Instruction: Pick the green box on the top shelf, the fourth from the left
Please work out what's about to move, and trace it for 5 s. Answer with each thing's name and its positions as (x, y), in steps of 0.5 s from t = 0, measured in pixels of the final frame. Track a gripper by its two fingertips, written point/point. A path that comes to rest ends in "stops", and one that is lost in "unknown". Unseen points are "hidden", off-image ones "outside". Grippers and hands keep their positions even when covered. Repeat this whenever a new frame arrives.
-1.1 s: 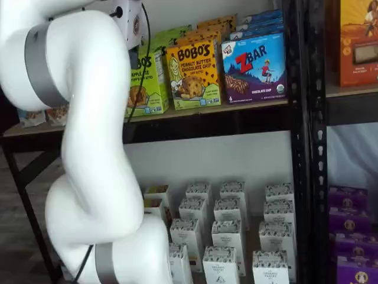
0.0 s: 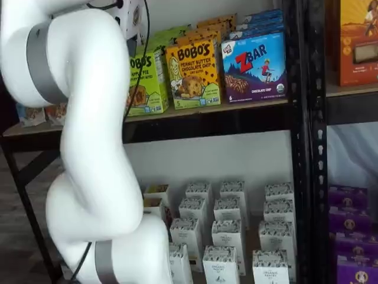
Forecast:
white gripper with black fingers: (123, 58)/(132, 56) (126, 53)/(136, 47) (133, 52)/(143, 43) (136, 57)/(146, 46) (138, 65)/(148, 50) (139, 73)/(148, 58) (140, 76)/(148, 63) (141, 78)/(148, 66) (142, 78)/(148, 67) stops

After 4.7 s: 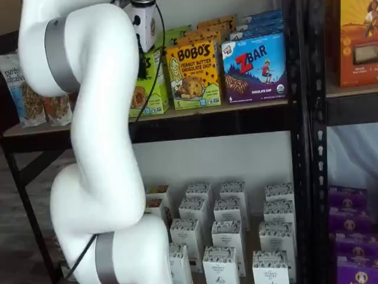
green Bobo's apple pie box: (143, 83) (143, 83) (143, 83) (143, 83) (143, 83) (142, 82) (140, 81) (143, 85) (146, 92) (151, 103) (155, 113)
white gripper with black fingers: (142, 78)/(147, 69) (143, 78)/(147, 70) (143, 78)/(147, 71) (143, 78)/(147, 73) (143, 78)/(147, 73) (141, 76)/(145, 71) (138, 74)/(143, 70) (141, 78)/(146, 73) (146, 84)/(150, 78) (151, 94)/(155, 88) (156, 105)/(160, 98)

